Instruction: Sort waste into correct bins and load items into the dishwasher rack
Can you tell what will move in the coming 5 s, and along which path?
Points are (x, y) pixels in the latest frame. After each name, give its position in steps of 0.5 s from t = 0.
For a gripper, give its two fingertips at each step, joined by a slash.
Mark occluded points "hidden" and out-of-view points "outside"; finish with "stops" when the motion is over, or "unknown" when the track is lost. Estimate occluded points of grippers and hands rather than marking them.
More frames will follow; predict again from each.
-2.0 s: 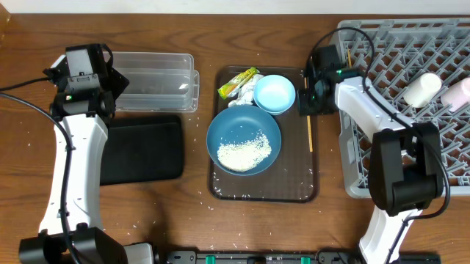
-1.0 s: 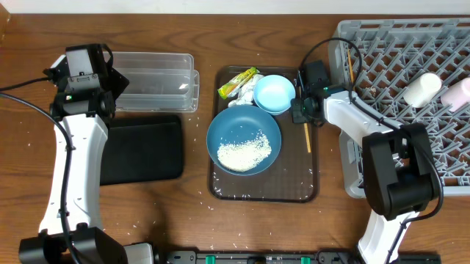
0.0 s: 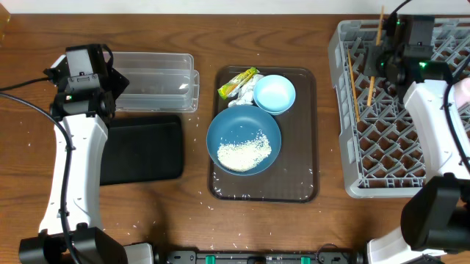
wooden chopstick: (375, 56) (362, 69) (354, 77) stops
right gripper: (372, 62)/(377, 62) (359, 67)/(365, 67) (351, 69)/(357, 70) (352, 67)/(357, 68) (351, 62)/(361, 65) (346, 62)/(359, 65) (346, 63)/(358, 66) (345, 63)/(358, 66) (343, 60)/(356, 63) (342, 60)/(355, 63) (341, 64)/(355, 67)

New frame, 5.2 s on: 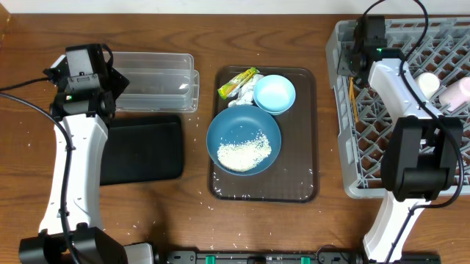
small light blue bowl: (274, 95) (274, 95) (274, 95) (274, 95) (274, 95) (274, 95) (274, 95) (276, 93) (284, 88) (293, 82) (320, 77)
right gripper: (341, 65)/(355, 68) (340, 64)/(354, 67) (344, 55)/(359, 59) (319, 53)/(335, 58) (265, 81)/(281, 83) (246, 100)/(262, 97) (250, 102)/(263, 98) (253, 101)/(261, 99) (260, 95)/(268, 92) (268, 89)/(276, 86) (294, 80)/(302, 77)

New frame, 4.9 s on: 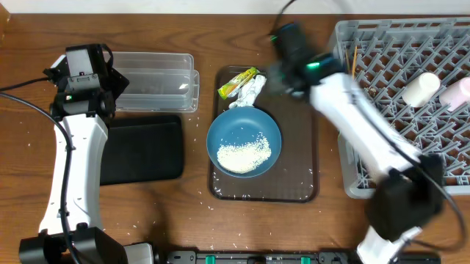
small light blue bowl: (300, 77) (402, 75) (414, 89) (423, 100) (421, 104) (427, 108) (434, 113) (439, 119) (439, 130) (439, 138) (441, 137)
right gripper: (273, 84)/(281, 81) (379, 63)/(385, 60) (403, 75)/(409, 77) (422, 85)/(428, 91) (423, 91)/(428, 97) (426, 98)/(432, 104) (430, 105)/(435, 112) (430, 110)/(436, 119) (416, 103)/(426, 118) (392, 97)/(405, 115) (331, 93)/(342, 106)

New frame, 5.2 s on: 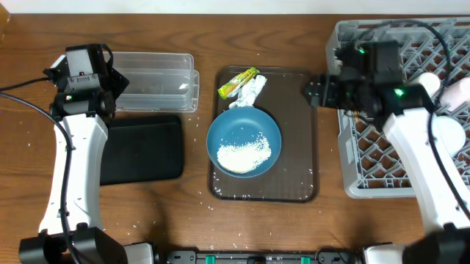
left gripper: (126, 81)/(47, 73) (126, 81)/(47, 73) (126, 81)/(47, 73) (126, 81)/(47, 73) (140, 83)/(81, 71) (187, 98)/(173, 78) (276, 151)/(271, 129) (282, 167)/(268, 149) (281, 169)/(268, 153) (279, 168)/(269, 156) (278, 165)/(271, 157)
right gripper: (307, 91)/(317, 103) (279, 68)/(291, 76) (268, 78)/(284, 83) (317, 62)/(333, 70) (388, 52)/(403, 65) (424, 59)/(439, 73) stops

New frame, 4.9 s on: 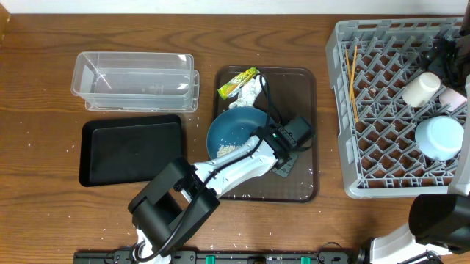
dark blue plate: (244, 142) (243, 141) (225, 127) (205, 116) (180, 119) (167, 120) (161, 122) (152, 124) (136, 127) (125, 127) (121, 127)
pile of white rice: (244, 156) (243, 155) hidden hidden (181, 140) (164, 138) (158, 140) (149, 149) (146, 155) stops
left gripper: (278, 165)/(271, 157) (278, 164)/(271, 156) (261, 148)/(254, 140) (242, 131)/(235, 124) (213, 114)/(205, 109) (186, 101)/(178, 99) (173, 95)/(166, 99) (151, 97)/(144, 102) (126, 100)/(120, 106) (110, 102)/(104, 108) (104, 102)/(99, 109)

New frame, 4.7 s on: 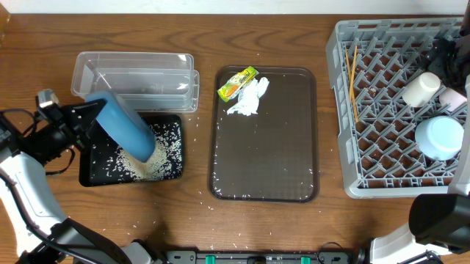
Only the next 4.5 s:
dark blue plate: (122, 126) (121, 127) (171, 122) (221, 118) (254, 119) (263, 128) (272, 138) (277, 144) stops
left gripper: (106, 102)/(100, 109) (104, 102)/(98, 109) (170, 117)/(163, 119) (236, 132)/(229, 130) (266, 137)/(260, 129) (242, 125)/(238, 110) (218, 114)/(215, 92) (194, 106)/(190, 80) (169, 103)/(159, 78) (155, 101)/(140, 76)
right gripper: (424, 59)/(439, 73) (424, 59)/(439, 73) (424, 59)/(439, 73) (424, 59)/(439, 73) (424, 59)/(439, 73) (424, 59)/(439, 73) (424, 59)/(439, 73) (396, 65)/(411, 78) (323, 82)/(340, 90) (258, 108)/(276, 108)

